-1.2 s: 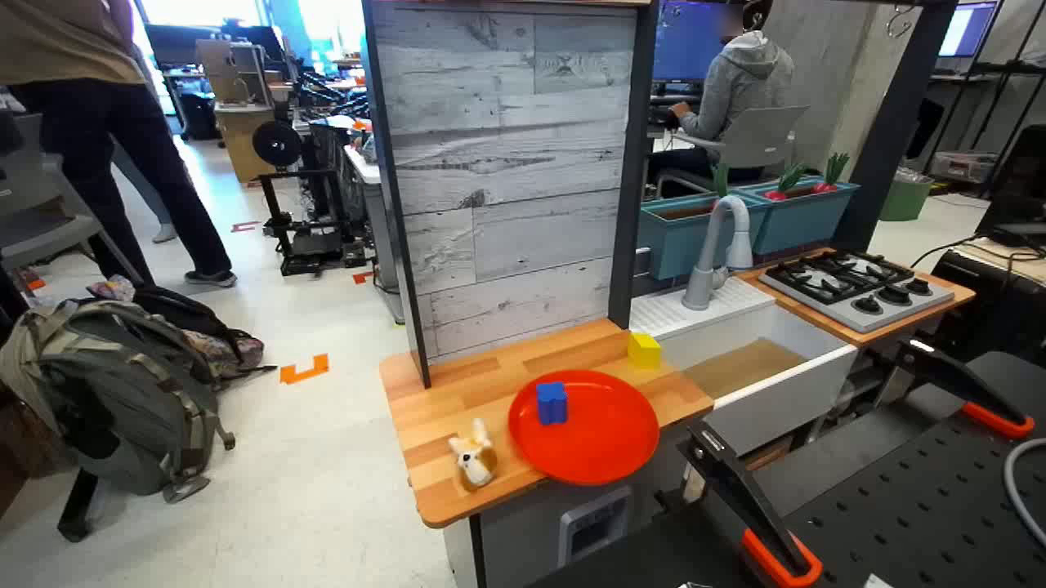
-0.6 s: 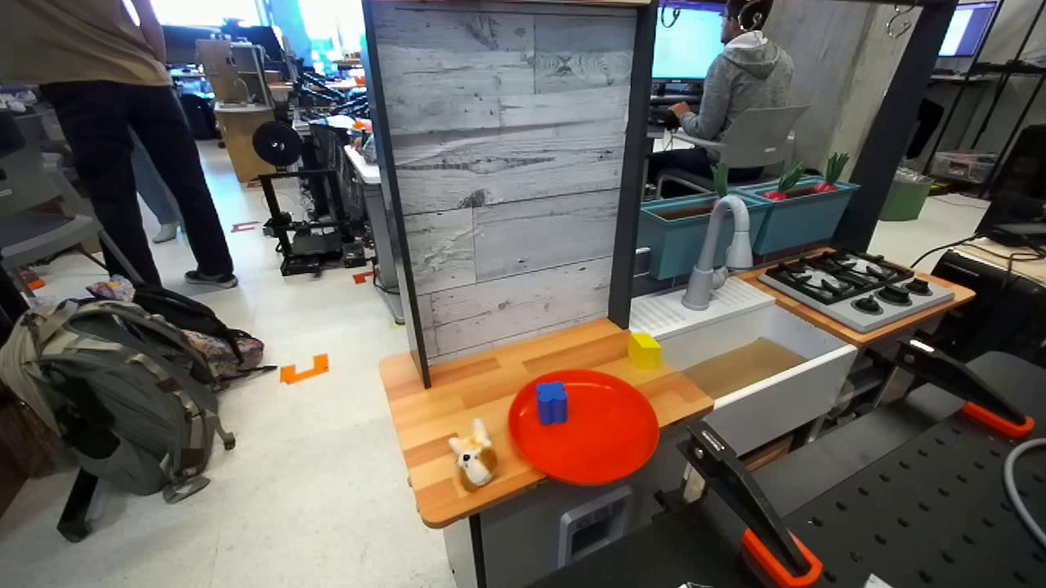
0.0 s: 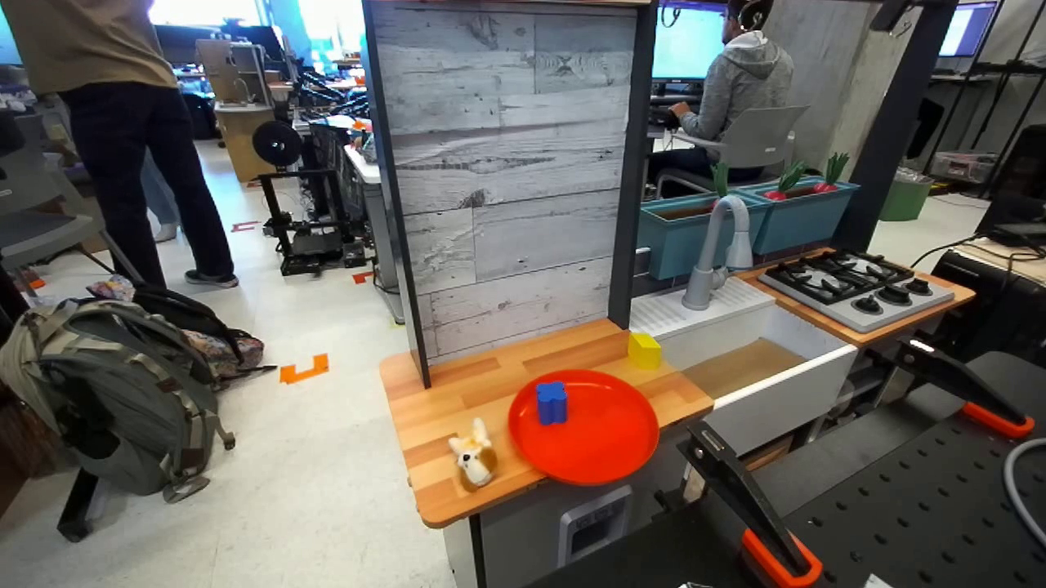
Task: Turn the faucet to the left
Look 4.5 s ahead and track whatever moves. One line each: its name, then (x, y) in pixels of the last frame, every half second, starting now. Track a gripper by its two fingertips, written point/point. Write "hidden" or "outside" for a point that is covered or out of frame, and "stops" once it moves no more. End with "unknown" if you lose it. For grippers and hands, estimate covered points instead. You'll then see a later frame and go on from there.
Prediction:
gray toy faucet: (717, 252) (717, 252) (717, 252) (717, 252) (717, 252) (717, 252) (716, 252) (706, 251) (695, 250) (695, 250)
robot gripper: outside (746, 92)/(818, 117) (734, 163)/(804, 183) (733, 185)/(791, 199) (733, 207)/(777, 216) (732, 224)/(764, 228) (731, 224)/(752, 227) (707, 220)/(725, 225) (680, 216)/(696, 222) (671, 213)/(706, 223)

